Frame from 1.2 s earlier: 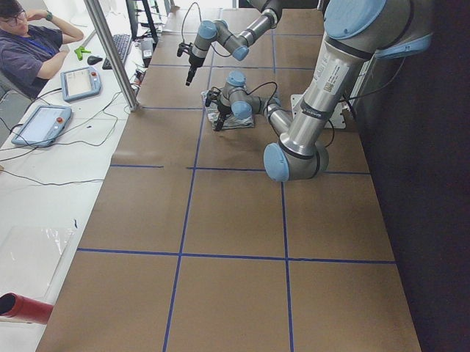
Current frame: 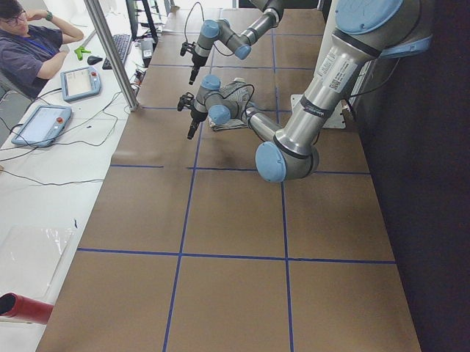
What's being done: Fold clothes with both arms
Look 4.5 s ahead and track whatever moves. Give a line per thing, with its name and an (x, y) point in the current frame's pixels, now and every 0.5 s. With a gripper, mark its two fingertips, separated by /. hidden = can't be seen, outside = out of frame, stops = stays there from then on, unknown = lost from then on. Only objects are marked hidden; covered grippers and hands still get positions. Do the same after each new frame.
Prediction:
robot's left gripper: (190, 139)/(195, 127) (186, 135)/(194, 123) (169, 159)/(184, 148) (154, 196)/(174, 183) (172, 246)/(187, 223) (193, 267)/(204, 240) (187, 262)/(200, 236) stops
robot's right gripper: (191, 84)/(194, 75) (193, 72)/(194, 63) (204, 39)/(202, 31) (216, 15)/(214, 10) (226, 11)/(225, 6) stops

